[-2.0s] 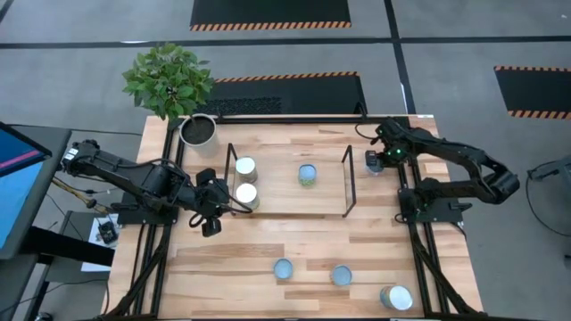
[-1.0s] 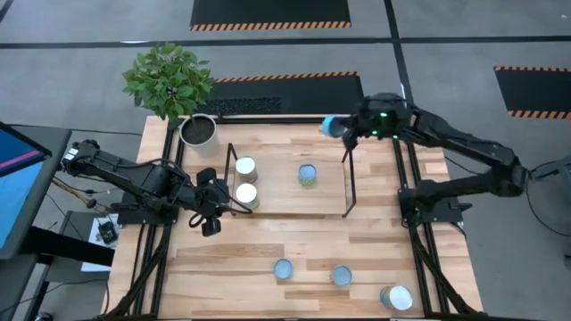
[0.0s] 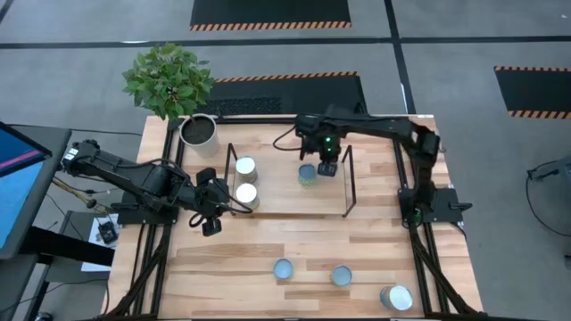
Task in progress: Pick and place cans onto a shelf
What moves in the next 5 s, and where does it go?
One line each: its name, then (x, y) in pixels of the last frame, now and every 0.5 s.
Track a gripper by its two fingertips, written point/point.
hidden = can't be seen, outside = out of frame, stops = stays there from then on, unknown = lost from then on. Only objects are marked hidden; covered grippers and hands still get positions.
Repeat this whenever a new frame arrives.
robot's right gripper: (330, 162)/(330, 162) (329, 166)/(329, 165) (327, 166)/(328, 164) (329, 165)/(330, 162) (340, 168)/(341, 164) (391, 242)/(393, 239) (406, 291)/(411, 285) (406, 283)/(417, 274) (407, 266)/(418, 256) (400, 281)/(409, 271) (401, 296)/(409, 285)

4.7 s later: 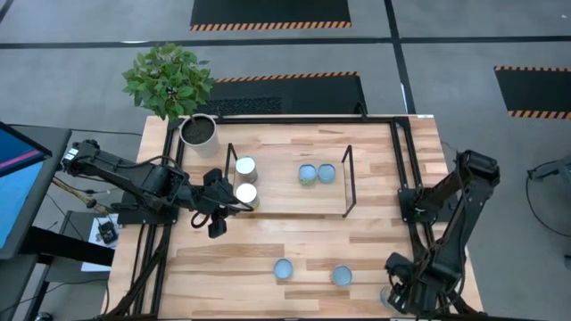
large white-lidded can: (396, 298) (395, 300) (388, 288) (343, 243) (292, 201) (279, 195) (277, 193) stops
robot's left gripper: (239, 204)/(239, 210) (239, 204)/(239, 211) (239, 204)/(239, 211) (238, 204)/(239, 211) (227, 211)/(228, 218) stops
robot's right gripper: (401, 294)/(408, 283) (400, 296)/(406, 288) (397, 282)/(397, 282) (352, 241)/(352, 241) (301, 194)/(301, 194) (286, 188)/(286, 188) (286, 187)/(286, 187) (285, 184)/(285, 184) stops

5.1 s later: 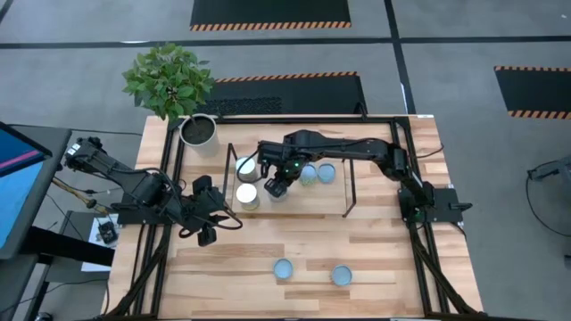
robot's left gripper: (228, 210)/(229, 217) (228, 210)/(229, 217) (228, 210)/(229, 216) (230, 208)/(231, 215) (246, 221)/(246, 229) (269, 252)/(269, 258) (279, 260)/(281, 266) stops
robot's right gripper: (283, 182)/(284, 180) (278, 176)/(282, 172) (297, 200)/(299, 195) (306, 235)/(307, 229) (315, 258)/(319, 253) (358, 271)/(363, 267) (360, 277)/(362, 272) (359, 265)/(362, 259) (347, 270)/(354, 256) (342, 274)/(348, 259) (325, 259)/(325, 258)

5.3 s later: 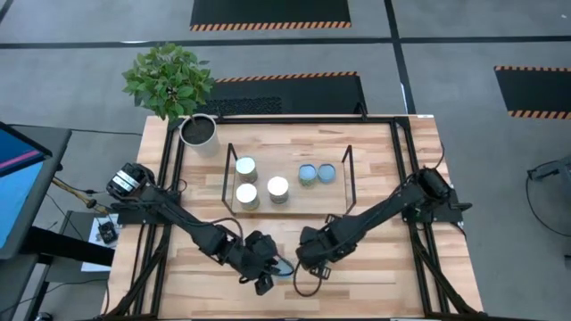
small blue can: (283, 269) (283, 269) (283, 269) (283, 269) (283, 269) (283, 269) (283, 269) (283, 269) (283, 269) (283, 269) (297, 267)
robot's left gripper: (278, 264)/(279, 270) (254, 262)/(255, 269) (248, 256)/(250, 263) (249, 254)/(251, 261) (249, 254)/(251, 261) (249, 254)/(251, 261) (249, 255)/(251, 261) (249, 255)/(251, 261) (249, 255)/(251, 261) (258, 269)/(259, 276) (275, 269)/(276, 275)
robot's right gripper: (322, 249)/(322, 249) (314, 210)/(314, 210) (310, 200)/(310, 200) (311, 193)/(311, 192) (309, 184)/(309, 184) (307, 184)/(307, 184) (307, 190)/(308, 188) (305, 188)/(307, 185) (311, 205)/(313, 200) (335, 242)/(337, 236) (348, 263)/(350, 258)

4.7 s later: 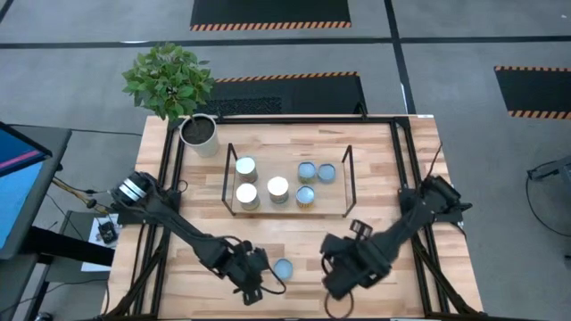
small blue can: (283, 269) (306, 265) (319, 263) (319, 263) (319, 263) hidden hidden (335, 235) hidden hidden hidden
robot's left gripper: (261, 274)/(262, 280) (289, 259)/(290, 265) (256, 263)/(257, 270) (230, 264)/(231, 271) (227, 259)/(229, 266) (228, 257)/(229, 263) (228, 256)/(230, 263) (230, 253)/(232, 260) (232, 251)/(234, 258) stops
robot's right gripper: (340, 252)/(342, 247) (349, 266)/(352, 260) (347, 262)/(348, 256) (322, 281)/(323, 274) (318, 279)/(319, 270) (315, 278)/(317, 264) (318, 265)/(319, 262) (325, 252)/(325, 252) (321, 221)/(321, 220) (324, 214)/(324, 214) (323, 211)/(323, 211)

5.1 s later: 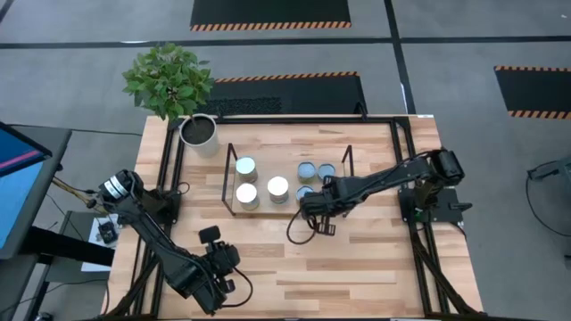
robot's right gripper: (322, 209)/(322, 209) (326, 205)/(326, 204) (327, 207)/(327, 204) (328, 208)/(329, 204) (327, 207)/(328, 201) (322, 202)/(324, 196) (331, 201)/(333, 195) (325, 201)/(327, 195) (323, 201)/(325, 195) (321, 196)/(324, 190) (306, 195)/(308, 189)

